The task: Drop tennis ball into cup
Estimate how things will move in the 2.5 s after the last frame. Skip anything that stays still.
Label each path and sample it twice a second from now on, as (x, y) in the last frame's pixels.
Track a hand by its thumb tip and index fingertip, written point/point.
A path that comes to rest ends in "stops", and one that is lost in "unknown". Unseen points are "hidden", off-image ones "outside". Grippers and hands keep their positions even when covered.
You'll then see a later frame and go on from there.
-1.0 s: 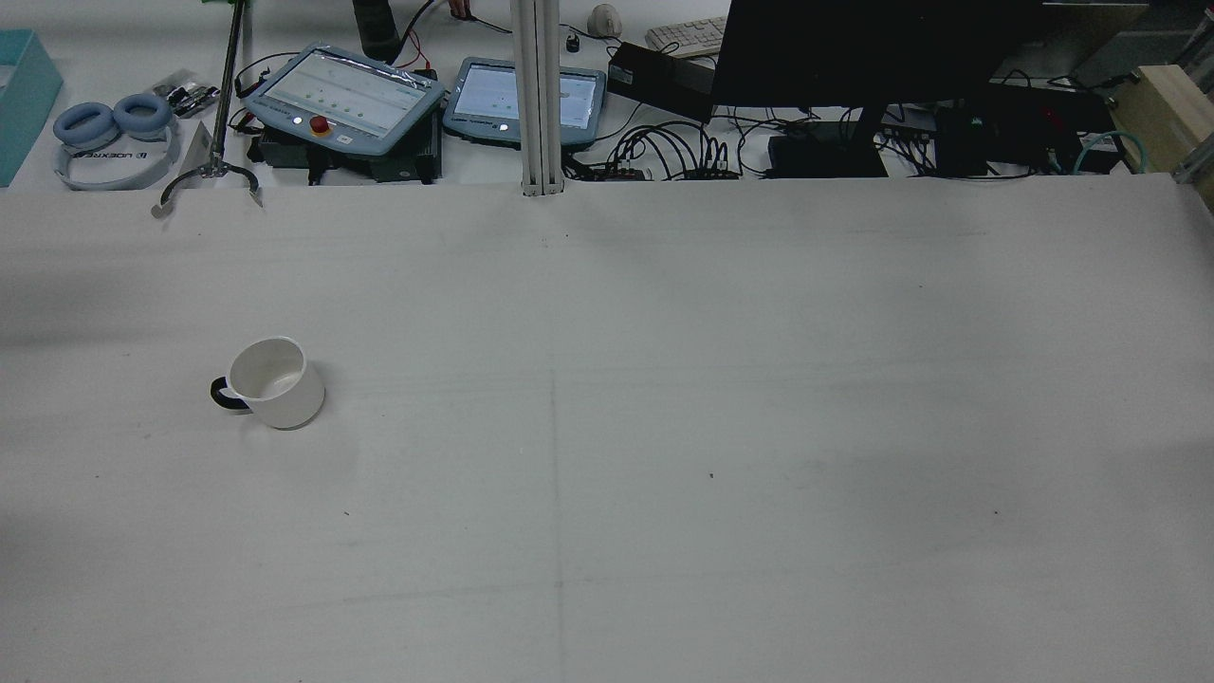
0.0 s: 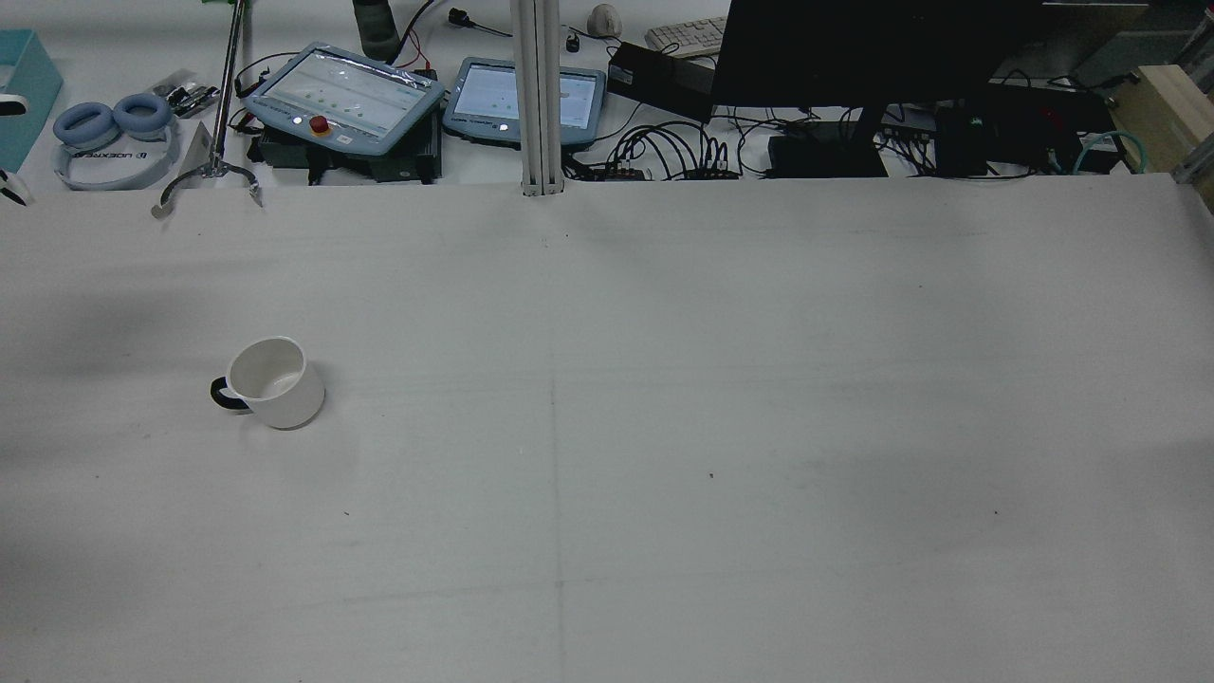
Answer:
yellow tennis ball: hidden (167, 267) (257, 298) (264, 328) (271, 358) (277, 381)
black and white robot hand: (0, 201)/(27, 106) (184, 301)/(256, 221) (275, 327)/(335, 253) (246, 317)/(308, 239) (218, 306)/(282, 224) (195, 298)/(260, 212)

